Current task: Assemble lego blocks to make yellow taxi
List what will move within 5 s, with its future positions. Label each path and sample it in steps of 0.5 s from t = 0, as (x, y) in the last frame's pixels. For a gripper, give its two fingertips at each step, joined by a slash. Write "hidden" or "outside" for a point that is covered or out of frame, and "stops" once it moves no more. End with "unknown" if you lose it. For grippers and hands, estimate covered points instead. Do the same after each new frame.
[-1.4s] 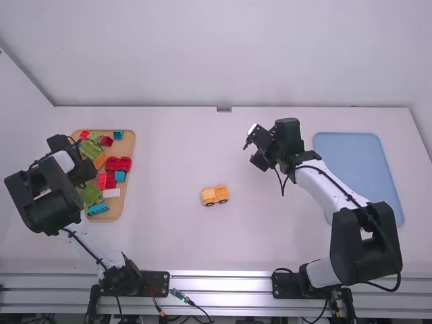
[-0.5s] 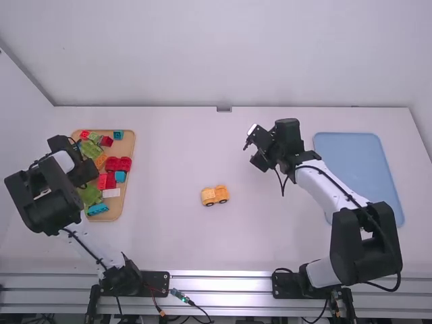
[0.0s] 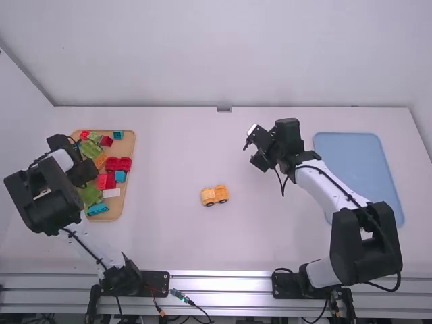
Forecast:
yellow lego brick: hidden hidden hidden (196, 159) (238, 176) (256, 194) (252, 192) stops
robot's left gripper: (86, 180)/(93, 177) (80, 164)/(87, 161) (134, 152)/(142, 153) (192, 159)/(196, 165) (234, 174)/(235, 181) (252, 189)/(252, 196) (248, 187)/(249, 198) (243, 167)/(246, 192) (222, 158)/(225, 185) (218, 175)/(221, 202) (211, 175)/(214, 203)
robot's right gripper: (253, 156)/(268, 133) (252, 154)/(269, 132) (252, 151)/(271, 131) (268, 151)/(293, 138) (288, 159)/(319, 150) (302, 173)/(337, 168) (299, 169)/(331, 165) (286, 170)/(315, 158) (263, 177)/(275, 154) (246, 195)/(248, 169) (243, 198)/(244, 175)

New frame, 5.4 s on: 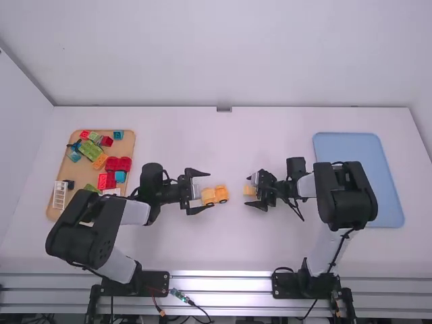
yellow lego brick: (250, 190) (250, 190) (250, 192) (250, 192) (249, 192) (248, 192) (248, 192) (247, 192) (246, 192) (236, 191) (226, 194)
robot's left gripper: (210, 175)/(214, 204) (210, 178)/(213, 207) (207, 181)/(212, 209) (207, 183)/(212, 209) (212, 182)/(214, 208) (215, 186)/(216, 211) (216, 183)/(218, 205) (216, 186)/(218, 201) (217, 192)/(217, 207) (218, 191)/(217, 206) (217, 189)/(218, 204)
robot's right gripper: (245, 202)/(247, 179) (245, 202)/(246, 182) (245, 196)/(245, 187) (245, 198)/(245, 186) (244, 196)/(244, 188) (243, 197)/(243, 187) (243, 196)/(243, 188) (242, 196)/(243, 188) (241, 196)/(241, 189) (230, 194)/(231, 187) (222, 199)/(221, 192)

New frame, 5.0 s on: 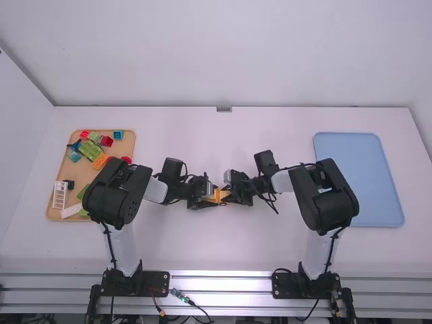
robot's right gripper: (222, 199)/(221, 192) (218, 197)/(218, 190) (218, 197)/(218, 190) (219, 199)/(219, 187) (219, 198)/(218, 182) (218, 187)/(218, 187) (218, 191)/(218, 191) (219, 194)/(219, 194) stops

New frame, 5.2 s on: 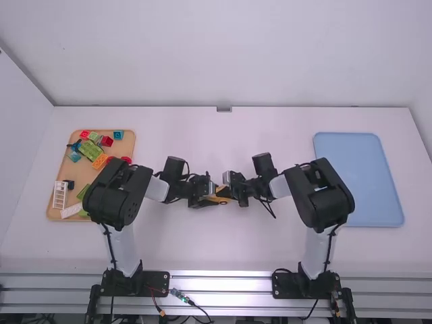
robot's left gripper: (218, 188)/(218, 203) (219, 189)/(218, 204) (219, 189)/(218, 204) (218, 188)/(218, 209) (207, 188)/(208, 213) (157, 162)/(169, 186) (104, 155)/(131, 165) (80, 150)/(106, 155) (76, 143)/(101, 152) (76, 153)/(98, 162) (88, 155)/(107, 166)
robot's right gripper: (217, 195)/(217, 195) (228, 186)/(228, 186) (236, 178)/(240, 164) (240, 180)/(250, 153) (241, 179)/(252, 153) (243, 173)/(254, 147) (245, 168)/(258, 142) (246, 165)/(260, 140) (246, 163)/(260, 138) stops

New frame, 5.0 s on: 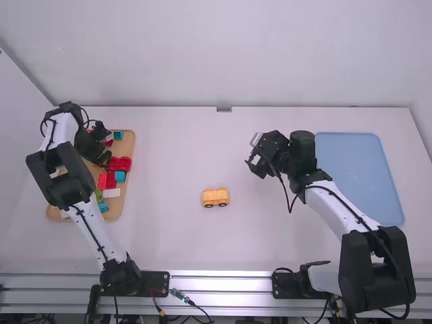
orange-yellow lego roof piece: hidden (100, 161) (100, 161) (100, 161) (100, 161) (100, 161) (101, 160) (102, 160) (102, 155) (103, 143) (126, 135)
robot's left gripper: (88, 155)/(107, 166) (87, 155)/(105, 166) (92, 159)/(101, 164) (92, 160)/(101, 166) (95, 164)/(103, 169) (96, 163)/(104, 168) (98, 162)/(105, 166) (99, 163)/(104, 166) (99, 163)/(104, 166) (102, 157)/(107, 159) (116, 129)/(121, 133)
robot's right gripper: (246, 160)/(261, 135) (246, 158)/(261, 133) (245, 158)/(261, 133) (246, 158)/(261, 134) (245, 158)/(261, 133) (245, 158)/(261, 134) (245, 158)/(261, 134) (245, 158)/(261, 134) (244, 156)/(261, 133) (238, 151)/(255, 127) (237, 146)/(253, 123)

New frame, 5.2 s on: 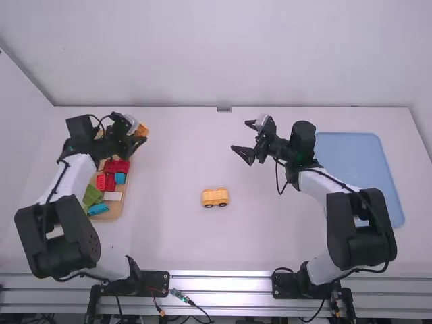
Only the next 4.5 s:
orange-yellow lego roof piece: (140, 133) (200, 144) (213, 150) (214, 148) (216, 147) (216, 148) (216, 148) (217, 147) (228, 147) (245, 170)
robot's left gripper: (137, 132)/(142, 137) (209, 145)/(211, 153) (215, 148)/(216, 156) (216, 147)/(218, 154) (217, 147)/(219, 154) (219, 147)/(220, 154) (219, 146)/(220, 156) (208, 146)/(214, 166) (181, 142)/(192, 159) (172, 132)/(182, 155)
robot's right gripper: (232, 147)/(245, 123) (221, 154)/(220, 128) (220, 162)/(215, 140) (217, 159)/(214, 141) (216, 155)/(214, 142) (216, 152)/(214, 143) (216, 151)/(214, 143) (216, 147)/(216, 139) (222, 144)/(225, 140) (240, 170)/(242, 163)

